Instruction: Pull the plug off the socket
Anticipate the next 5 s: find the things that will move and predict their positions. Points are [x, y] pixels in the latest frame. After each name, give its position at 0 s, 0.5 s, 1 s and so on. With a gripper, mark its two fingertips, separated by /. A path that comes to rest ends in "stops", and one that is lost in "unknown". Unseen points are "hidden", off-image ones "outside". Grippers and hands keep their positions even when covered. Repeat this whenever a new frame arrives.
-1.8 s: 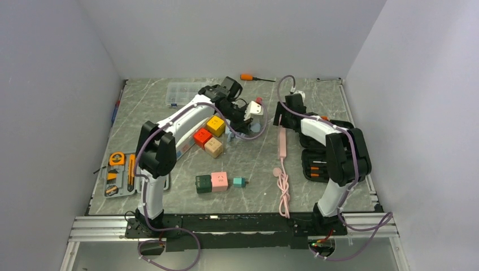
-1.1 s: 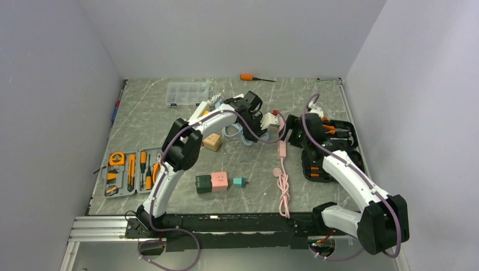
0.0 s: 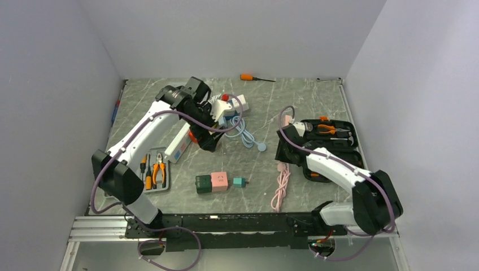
robot's left gripper: [206, 134]/[215, 150] [178, 149]/[190, 166] [170, 153]/[183, 171] [165, 160]/[179, 178] [165, 161]/[179, 179] [166, 161]/[179, 179] [165, 160]/[179, 178] stops
robot's right gripper: [278, 156]/[285, 158] [245, 171]/[262, 164] [236, 185]/[249, 172] [235, 188]/[245, 176] [240, 175]/[245, 172] [265, 160]/[270, 159] [265, 165]/[282, 165] [238, 158]/[259, 152] [220, 172]/[235, 157] [212, 185]/[221, 167] [219, 196]/[227, 178]

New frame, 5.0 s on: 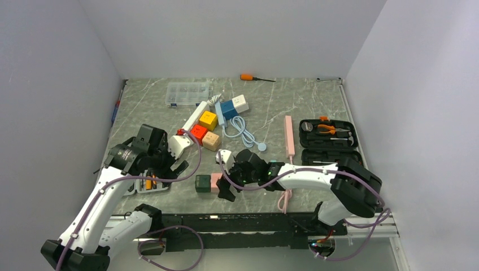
pink cube socket: [219, 183] [219, 183] [218, 183] [217, 188] [216, 191] [215, 192] hidden hidden hidden hidden [206, 182]
dark green cube plug: [203, 183] [203, 183] [203, 183] [203, 182] [204, 182] [204, 183] [203, 183] [202, 182] [202, 183] [201, 176] [194, 175]
robot's left gripper: [161, 160]/[176, 178] [159, 161]/[174, 179] [157, 162]/[172, 180] [157, 163]/[171, 181] [153, 166]/[167, 186] [158, 165]/[169, 187] [159, 166]/[170, 187] [163, 166]/[172, 190] [171, 170]/[173, 196] [179, 170]/[174, 192] [189, 166]/[182, 178]
robot's right gripper: [218, 196]/[226, 178] [214, 177]/[224, 159] [220, 169]/[224, 163] [220, 180]/[227, 171] [217, 166]/[234, 152] [212, 194]/[227, 177] [210, 203]/[224, 186] [209, 199]/[220, 186] [211, 200]/[220, 188] [212, 192]/[220, 180] [204, 192]/[211, 180]

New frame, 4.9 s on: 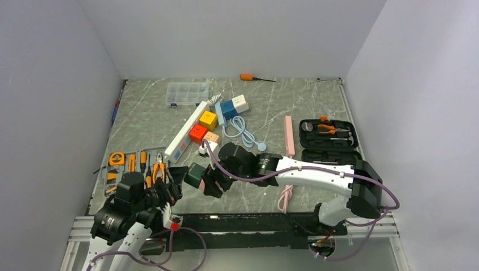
pink cube socket: [207, 182] [202, 181] [198, 179] [193, 176] [195, 174] [199, 173] [205, 174] [223, 185] [254, 164] [268, 165] [272, 157]
dark green cube plug: [195, 175] [192, 175] [187, 172] [183, 169] [184, 168] [186, 168] [186, 167] [175, 162] [176, 161] [184, 164] [208, 173]
robot's left gripper: [188, 168]/[181, 182] [190, 163]/[184, 173] [189, 160]/[184, 174] [188, 158]/[185, 171] [189, 162]/[186, 171] [192, 161]/[188, 171] [194, 159]/[190, 169] [180, 152]/[175, 163] [182, 154]/[177, 167] [191, 159]/[186, 172] [216, 171]/[209, 183]
robot's right gripper: [205, 192]/[212, 180] [201, 192]/[208, 180] [195, 188]/[202, 176] [190, 185]/[198, 172] [189, 184]/[196, 172] [193, 185]/[201, 173] [203, 188]/[210, 176] [224, 203]/[232, 192] [251, 170]/[264, 166] [261, 166]/[275, 165] [266, 155]/[279, 156]

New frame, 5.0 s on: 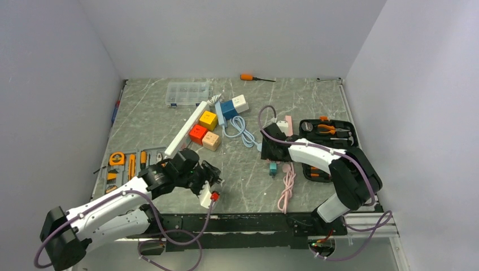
pink cube socket: [272, 156] [272, 157] [272, 157] [272, 157] [273, 157] [278, 159] [282, 157] stops
dark green cube plug: [210, 174] [227, 179] [231, 182] [231, 182] [234, 183] hidden hidden [263, 194] stops
robot's left gripper: [218, 171]/[211, 184] [235, 177]/[229, 189] [239, 181]/[232, 194] [238, 180]/[232, 193] [243, 178]/[237, 191] [260, 181]/[253, 194] [272, 188]/[267, 201] [274, 181]/[266, 203] [221, 117]/[227, 139] [177, 116]/[192, 128] [176, 135]/[185, 142]
robot's right gripper: [266, 156]/[279, 157] [266, 157]/[279, 159] [267, 152]/[281, 154] [268, 149]/[280, 150] [263, 144]/[266, 145] [268, 150]/[279, 151] [270, 137]/[285, 140] [276, 135]/[294, 140] [257, 122]/[276, 125] [236, 124]/[252, 125] [241, 135]/[244, 135]

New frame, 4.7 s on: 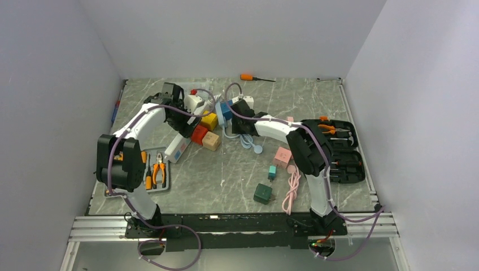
long white power strip: [186, 133] [184, 136] [181, 139] [180, 140] [180, 140] [184, 140] [187, 139] [191, 137] [197, 136] stops
red cube socket: [198, 134] [195, 139] [191, 143] [190, 144] [190, 144] [191, 145] [192, 146] [195, 145] [201, 143] stops
yellow cube socket: [209, 120] [207, 126] [205, 132] [205, 133] [205, 133] [208, 136] [210, 138] [214, 138] [220, 139] [223, 140] hidden
beige cube socket: [211, 141] [206, 147] [202, 154] [201, 155] [201, 155] [200, 157] [198, 160] [199, 160] [203, 158] [206, 157] hidden
blue cube socket: [228, 110] [230, 117] [233, 124] [234, 124] [235, 123] [242, 128] [247, 135] [249, 138] [254, 141] stops
white cube plug: [239, 104] [242, 110] [245, 117] [246, 118] [246, 118] [253, 122] [257, 127] [260, 132] [266, 137] [270, 140] [271, 141]
light blue power strip: [220, 114] [222, 121] [224, 127] [225, 128] [225, 128] [236, 135] [237, 138] [241, 142] [245, 144] stops
light blue coiled cable: [243, 135] [247, 146] [251, 157] [253, 159] [253, 159] [263, 160] [269, 162] [268, 165] stops
grey tool case: [137, 171] [131, 173] [126, 175] stops
robot's left gripper: [178, 124]/[191, 136] [174, 138]/[179, 142] [164, 143]/[173, 151] [167, 127]/[180, 137] [169, 125]/[182, 134] [189, 122]/[200, 132] [206, 109]/[216, 119] [220, 120]/[227, 130] [230, 118]/[234, 131] [233, 119]/[237, 131] [219, 109]/[225, 122]
robot's right gripper: [235, 130]/[244, 130] [245, 142]/[249, 142] [249, 151]/[263, 151] [228, 132]/[241, 131] [227, 143]/[237, 140] [237, 146]/[242, 144] [241, 154]/[246, 151] [245, 155]/[249, 154] [247, 156]/[252, 156] [246, 156]/[253, 155] [243, 160]/[261, 155]

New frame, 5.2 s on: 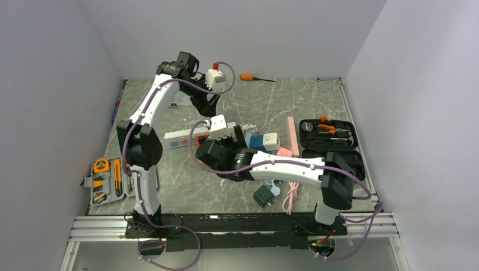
dark green cube plug: [263, 196] [263, 196] [263, 196] [263, 196] [263, 196] [255, 200] stops
long white power strip: [200, 135] [201, 135] [202, 135] [202, 135] [200, 135] [190, 138] stops
red cube socket: [204, 142] [204, 142] [204, 142] [204, 142] [204, 142] [196, 144] [192, 145] stops
yellow cube socket: hidden [224, 141] [224, 141] [224, 141] [224, 141] [215, 141] [211, 141] stops
beige cube socket: hidden [206, 157] [206, 157] [206, 157] [206, 157] [200, 159] [198, 160] stops
blue cube socket: [257, 143] [257, 144] [257, 144] [257, 144] [257, 144] [244, 144] [240, 141] [238, 141] [241, 142] stops
white cube plug: [271, 141] [271, 141] [271, 141] [271, 141] [270, 141] [257, 143] [248, 137] [244, 136] [244, 135] hidden hidden
light blue power strip: [248, 145] [247, 146] [247, 147] [247, 147] [247, 147] [235, 147] [232, 147] [232, 147] [237, 148] [240, 149] [241, 149]
light blue coiled cable: [268, 168] [267, 170] [266, 170] [266, 170] [266, 170] [254, 169] [252, 168] [252, 168] [257, 170] [259, 170] [261, 172]
robot's left gripper: [209, 104]/[217, 117] [229, 113]/[234, 127] [256, 122]/[255, 139] [241, 119]/[242, 136] [235, 117]/[238, 134] [232, 115]/[235, 132] [229, 116]/[233, 132] [227, 116]/[231, 130] [232, 118]/[234, 131] [235, 125]/[236, 136] [238, 130]/[238, 133]
robot's right gripper: [215, 143]/[238, 136] [264, 98]/[288, 102] [279, 129]/[299, 137] [271, 132]/[287, 142] [267, 132]/[280, 140] [256, 137]/[266, 142] [244, 128]/[256, 132] [237, 132]/[251, 135] stops

